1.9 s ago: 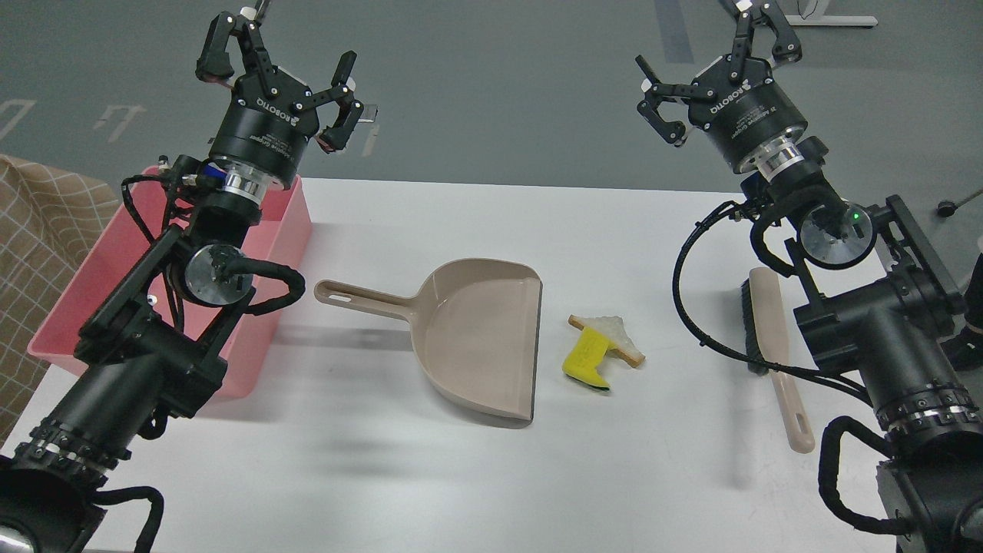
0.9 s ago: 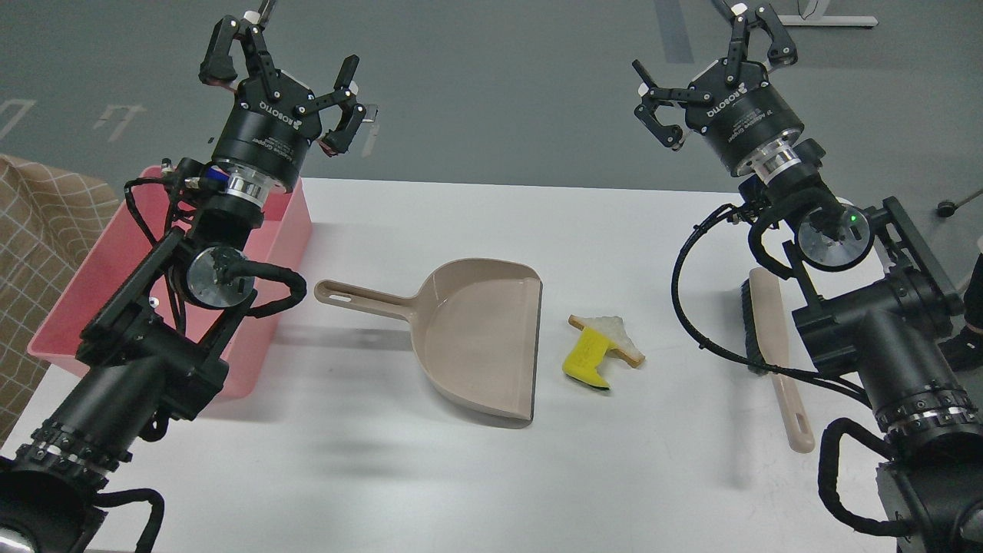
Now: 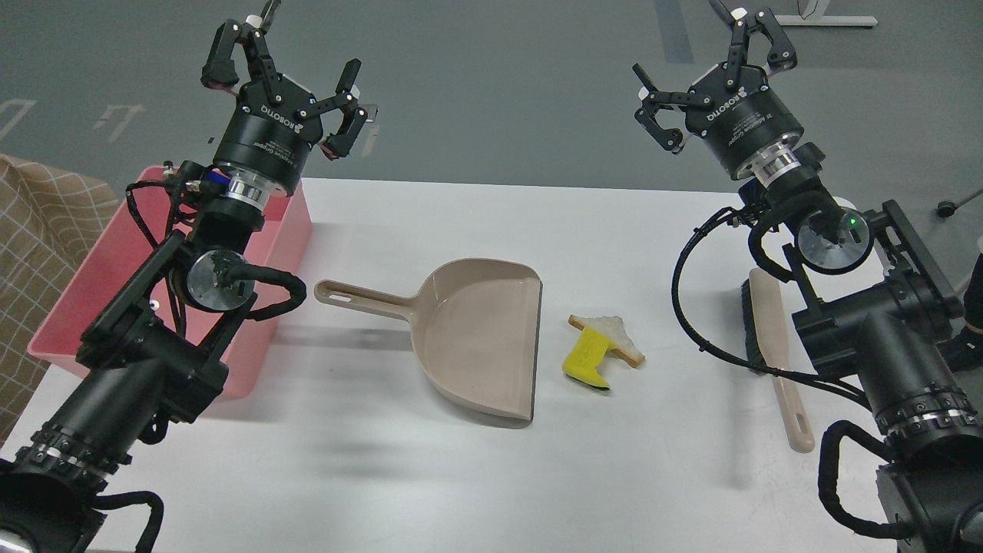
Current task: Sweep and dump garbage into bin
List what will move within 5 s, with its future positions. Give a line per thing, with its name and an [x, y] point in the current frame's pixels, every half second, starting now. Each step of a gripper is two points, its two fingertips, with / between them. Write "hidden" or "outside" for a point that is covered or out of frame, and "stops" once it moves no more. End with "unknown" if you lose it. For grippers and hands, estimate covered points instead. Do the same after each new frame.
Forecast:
robot's left gripper: [272, 0]/[348, 56] outside/[349, 56] [299, 5]/[361, 67] [345, 59]/[374, 118] [332, 141]/[343, 189] [350, 207]/[352, 250] [356, 262]/[353, 301] [345, 286]/[337, 324] [360, 275]/[350, 309] [363, 274]/[352, 304] [360, 268]/[351, 292]

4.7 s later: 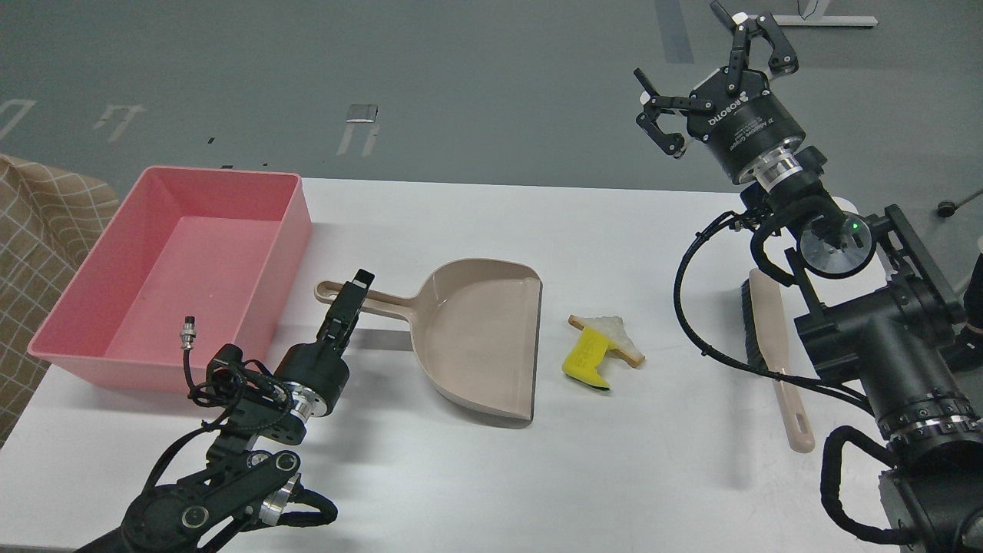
robot's left gripper: [362, 270]/[352, 297] [360, 269]/[352, 290] [356, 281]/[356, 281] [360, 279]/[360, 279] stops
robot's right gripper: [715, 6]/[644, 67] [716, 5]/[643, 65] [716, 5]/[643, 65] outside/[643, 59] [653, 45]/[611, 119] [646, 112]/[654, 176] [688, 99]/[700, 162] [692, 83]/[707, 146] [694, 133]/[731, 174] [742, 213]/[802, 232] [768, 251]/[830, 263]

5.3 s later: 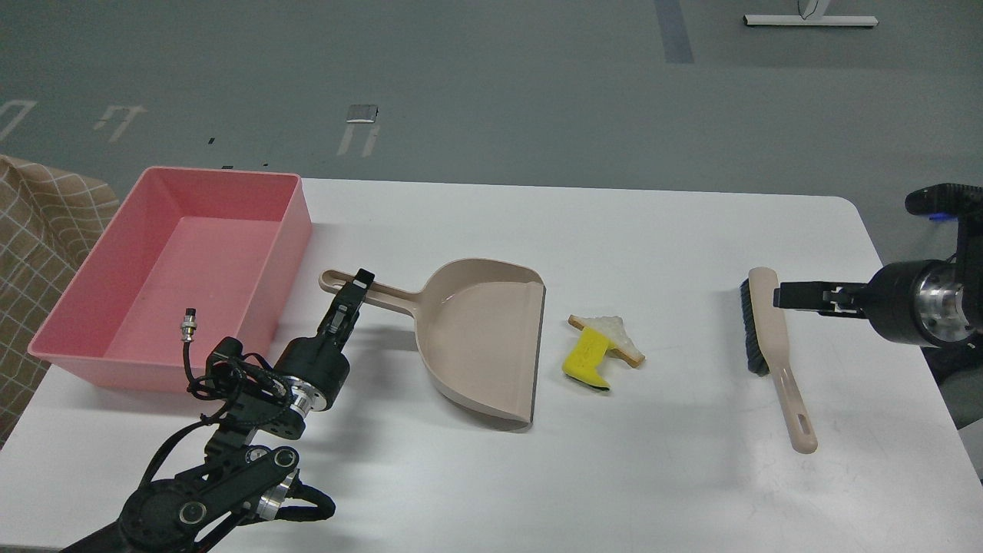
beige hand brush with black bristles: [773, 347] [773, 347] [773, 347] [773, 347] [773, 347] [773, 347] [774, 348] [768, 337] [741, 335] [717, 339] [695, 362]
robot's right gripper: [776, 299]/[840, 307] [778, 333]/[842, 339] [784, 361]/[846, 368] [780, 374]/[840, 381] [776, 385]/[827, 392] [774, 392]/[812, 397] [780, 398]/[801, 401] [788, 394]/[790, 394] [741, 374]/[743, 374] [735, 389]/[737, 389] [716, 416]/[719, 416]

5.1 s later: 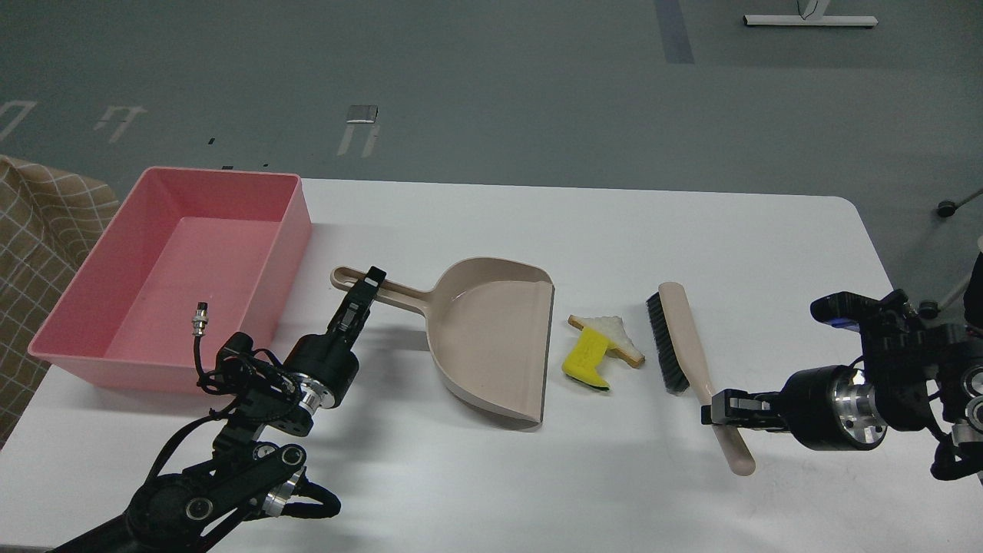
beige dustpan: [479, 329] [479, 329] [480, 329] [481, 329] [481, 329] [481, 329] [482, 326] [476, 314] [453, 289] [429, 265] [384, 229]
beige hand brush with black bristles: [691, 366] [630, 373] [561, 336] [520, 293] [545, 220] [620, 169] [697, 172] [719, 183] [723, 187] [727, 191] [728, 197]
yellow sponge piece: [587, 359] [567, 370] [509, 365] [479, 369] [478, 369] [478, 368] [480, 366] [475, 354] [453, 330] [430, 306] [391, 271]
triangular bread slice: [610, 338] [576, 333] [515, 329] [479, 327] [477, 329] [477, 327] [479, 327] [473, 314] [450, 289] [426, 265] [384, 231]
robot's left gripper: [373, 271]/[373, 271] [373, 271]/[373, 271] [375, 270]/[375, 270] [375, 270]/[375, 270] [375, 270]/[375, 270] [374, 270]/[374, 270] [375, 268]/[375, 268] [371, 255]/[371, 255] [354, 233]/[354, 233] [320, 206]/[320, 206] [261, 178]/[261, 178]
robot's right gripper: [708, 417]/[711, 417] [647, 426]/[649, 426] [565, 410]/[567, 410] [528, 349]/[530, 350] [552, 278]/[555, 279] [632, 230]/[634, 232] [700, 236]/[703, 238] [715, 244]/[718, 245] [725, 249]/[727, 251] stops

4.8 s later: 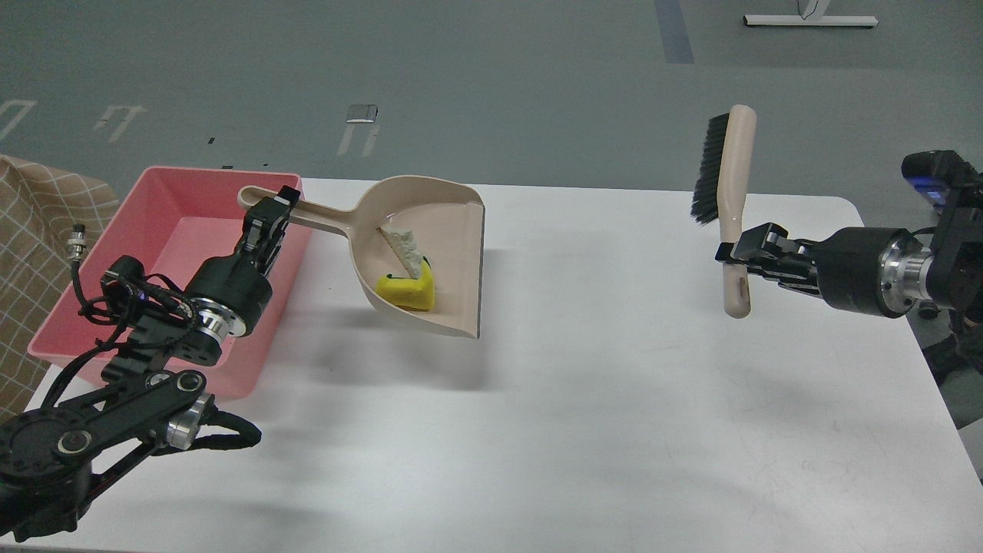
beige dustpan: [402, 246] [344, 191] [301, 163] [232, 160] [171, 174] [137, 208] [120, 224] [94, 213] [83, 187] [152, 141] [246, 133]
beige hand brush with black bristles: [728, 195] [728, 200] [727, 204] [726, 208] [725, 212] [725, 214] [724, 214] [723, 215] [721, 215] [716, 214] [710, 212]
yellow sponge piece: [409, 289] [352, 231] [309, 204] [240, 202] [179, 217] [168, 250] [209, 279] [229, 297] stops
triangular bread slice: [402, 249] [344, 192] [304, 168] [236, 162] [174, 174] [155, 208] [159, 227] [193, 238] [253, 253] stops
robot's left gripper: [282, 190]/[282, 190] [215, 143]/[215, 143] [154, 113]/[154, 113] [81, 106]/[81, 106] outside outside outside outside outside outside [94, 50]/[94, 50]
robot's right gripper: [725, 254]/[728, 256] [724, 257]/[727, 259] [723, 262]/[725, 264] [723, 265]/[726, 267] [721, 268]/[724, 270] [721, 270]/[724, 272] [721, 271]/[723, 273] [719, 272]/[721, 274] [718, 272]/[721, 274] [711, 272]/[714, 275] [708, 269]/[711, 271]

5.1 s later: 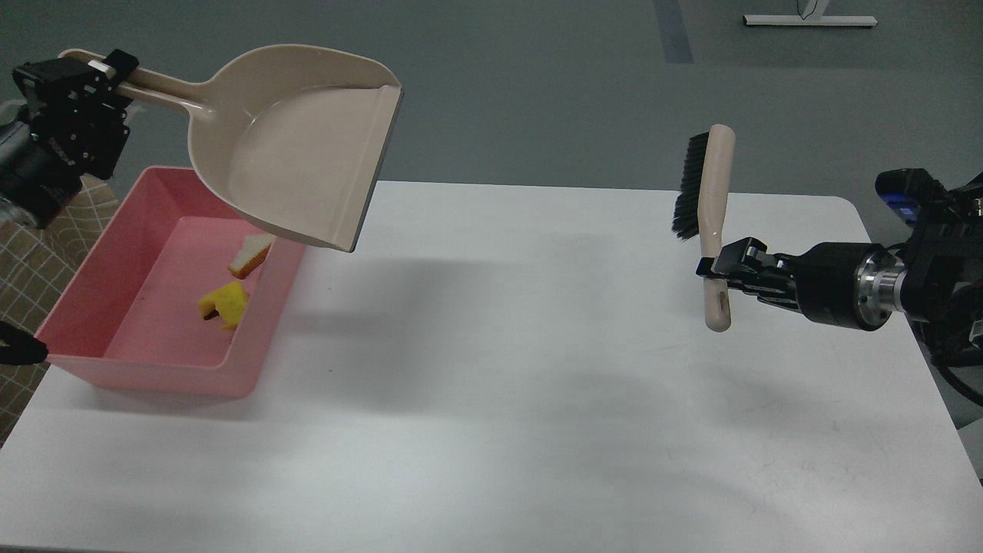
beige dustpan: [278, 138] [371, 180] [440, 225] [472, 267] [490, 292] [489, 300] stops
beige hand brush with black bristles: [708, 212] [706, 210] [705, 209] [703, 208] [702, 209] [708, 244] [715, 278] [718, 309] [722, 320] [720, 331] [720, 332]
robot's left gripper: [131, 61]/[131, 61] [229, 102]/[229, 102] [326, 143]/[326, 143] [384, 204]/[384, 204] [386, 211]/[386, 211] [388, 231]/[388, 231] [390, 233]/[390, 233] [390, 235]/[390, 235] [390, 233]/[390, 233] [389, 234]/[389, 234] [392, 216]/[381, 244]
robot's right gripper: [705, 268]/[708, 270] [702, 266]/[706, 269] [702, 266]/[706, 269] [700, 264]/[704, 267] [700, 264]/[704, 267] [700, 268]/[705, 272] [723, 308]/[728, 311] [718, 361]/[726, 365] [720, 370]/[732, 376] [719, 375]/[739, 385] [707, 359]/[756, 384]

